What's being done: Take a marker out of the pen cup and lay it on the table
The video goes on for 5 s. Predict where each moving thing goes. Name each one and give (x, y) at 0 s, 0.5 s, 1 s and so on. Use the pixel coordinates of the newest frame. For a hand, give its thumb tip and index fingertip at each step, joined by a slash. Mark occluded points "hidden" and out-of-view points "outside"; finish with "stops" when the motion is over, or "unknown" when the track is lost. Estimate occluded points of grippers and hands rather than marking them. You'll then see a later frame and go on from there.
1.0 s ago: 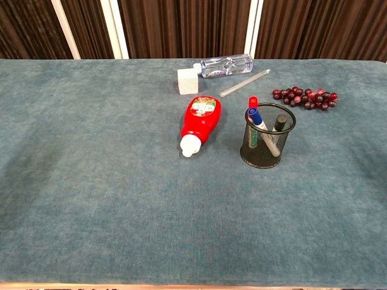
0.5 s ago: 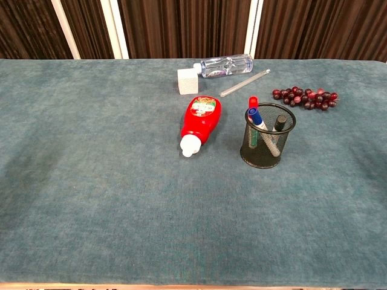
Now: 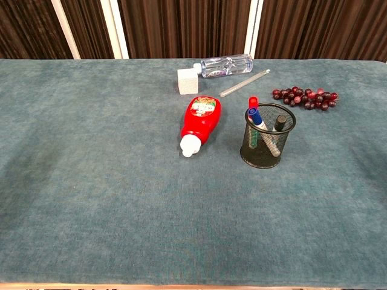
right robot hand: outside outside outside (350, 137)/(357, 91) (298, 126)/(288, 91) (283, 135)/(278, 107) (284, 132)/(282, 112) (284, 126)/(281, 113) (280, 127)/(278, 114) (276, 127)/(275, 114) (276, 126)/(276, 116)

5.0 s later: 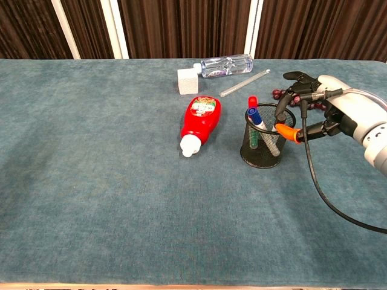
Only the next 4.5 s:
white marker with black cap: (275, 132) (275, 131) (276, 127) (281, 108) (291, 71) (311, 61) (304, 101) (304, 147) stops
right robot hand: (276, 126)/(276, 116) (276, 124)/(277, 115) (277, 119)/(278, 111) (286, 92)/(287, 85) (304, 50)/(303, 42) (322, 36)/(322, 31) (315, 79)/(315, 72) (313, 124)/(330, 99) (360, 108)/(380, 66) outside

